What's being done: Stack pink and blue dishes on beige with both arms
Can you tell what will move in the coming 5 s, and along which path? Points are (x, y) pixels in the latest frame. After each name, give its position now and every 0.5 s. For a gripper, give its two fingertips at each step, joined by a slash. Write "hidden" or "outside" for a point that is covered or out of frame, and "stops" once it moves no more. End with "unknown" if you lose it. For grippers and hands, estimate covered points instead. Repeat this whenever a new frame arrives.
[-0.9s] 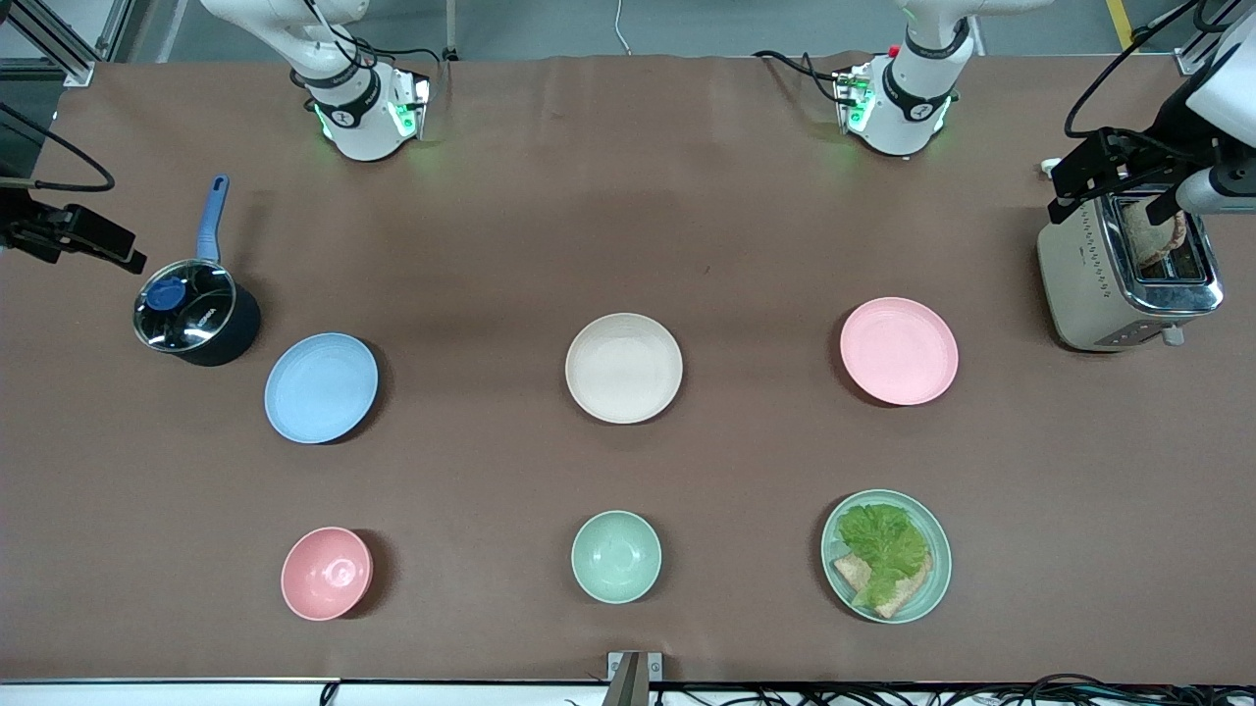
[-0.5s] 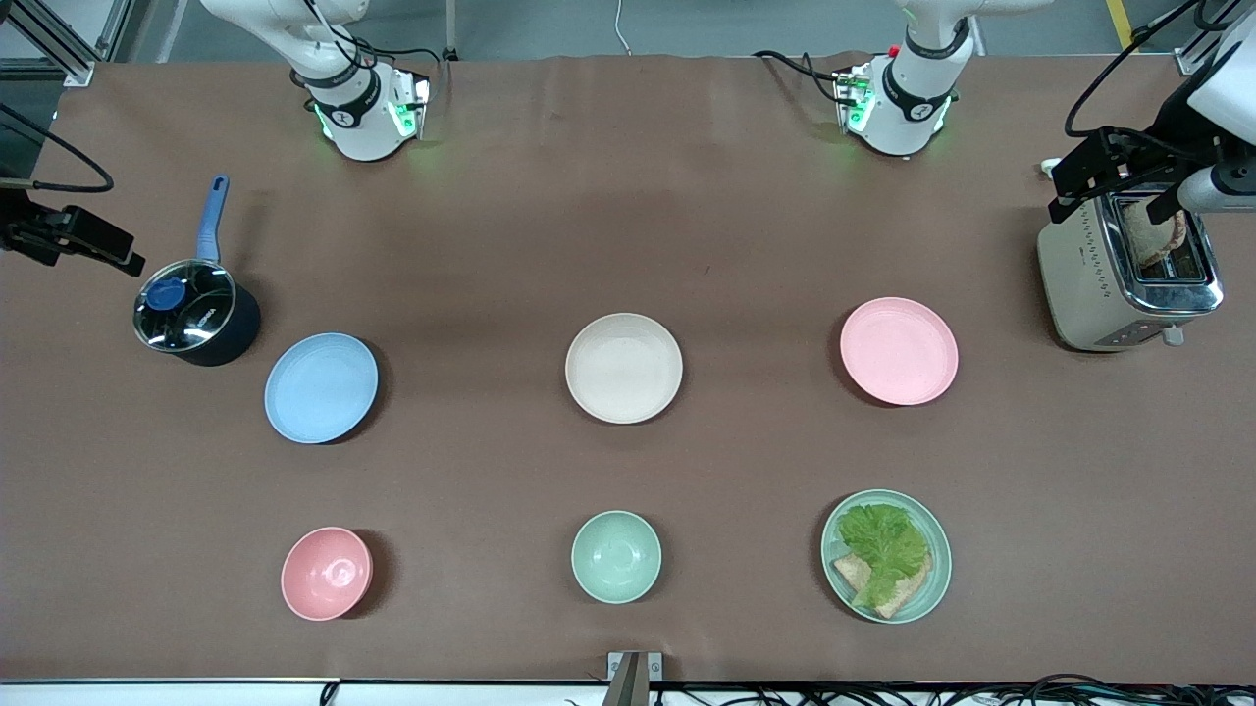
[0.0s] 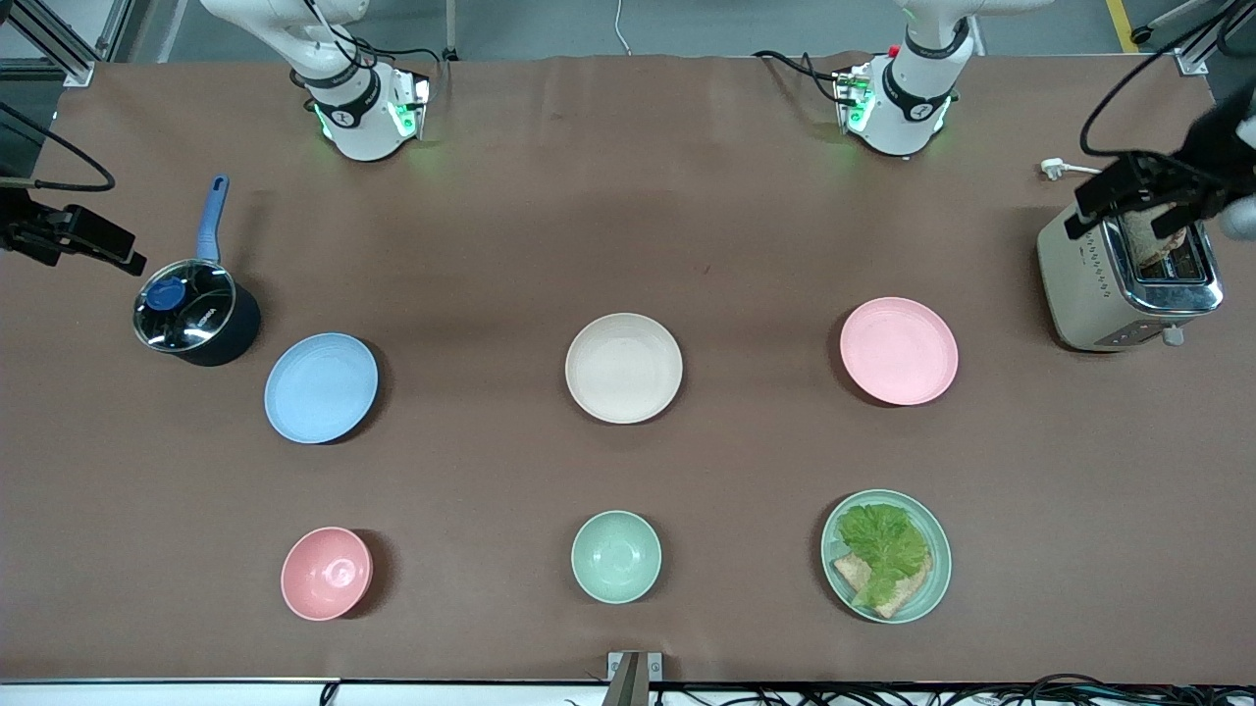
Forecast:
pink plate: (899, 351) (899, 351) (899, 351) (899, 351) (897, 351) (889, 352) (779, 334) (643, 330) (625, 357) stops
blue plate: (322, 386) (322, 386) (322, 386) (322, 386) (322, 386) (322, 388) (277, 390) (299, 389) (394, 390) (467, 383) (560, 362)
robot's left gripper: (1070, 232)/(1150, 232) (1004, 324)/(1064, 329) (961, 359)/(1010, 373) (945, 358)/(979, 368) (939, 358)/(953, 363) (950, 369)/(951, 369) (853, 335)/(855, 336) (686, 330)/(688, 331) (677, 356)/(679, 356) (666, 357)/(693, 360) (763, 355)/(823, 353)
robot's right gripper: (61, 258)/(139, 267) (95, 333)/(155, 330) (186, 380)/(228, 374) (238, 390)/(268, 386) (269, 387)/(288, 385) (278, 387)/(280, 387) (219, 387)/(221, 387) (239, 379)/(241, 380) (338, 379)/(341, 379) (408, 373)/(410, 373) (513, 350)/(515, 351)

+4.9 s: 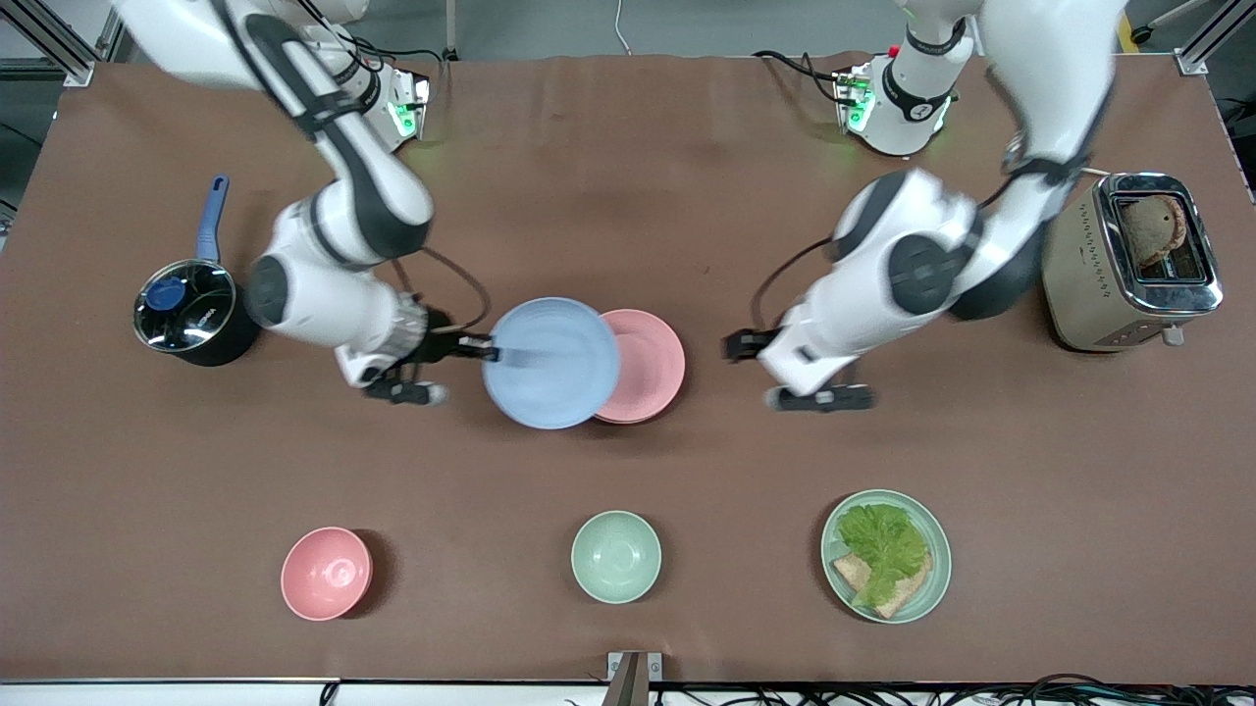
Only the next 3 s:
blue plate: (552, 363) (605, 356) (627, 356) stops
robot's left gripper: (733, 357)/(791, 357) (908, 336)/(979, 336) (1069, 237)/(1154, 242) (1078, 238)/(1166, 244) (1062, 253)/(1149, 258) (1069, 246)/(1157, 251) (1083, 245)/(1171, 248)
robot's right gripper: (492, 355)/(494, 356) (572, 344)/(574, 344) (574, 345)/(577, 345) (556, 353)/(572, 354) (435, 362)/(486, 364) (176, 326)/(241, 342) (72, 270)/(149, 282)

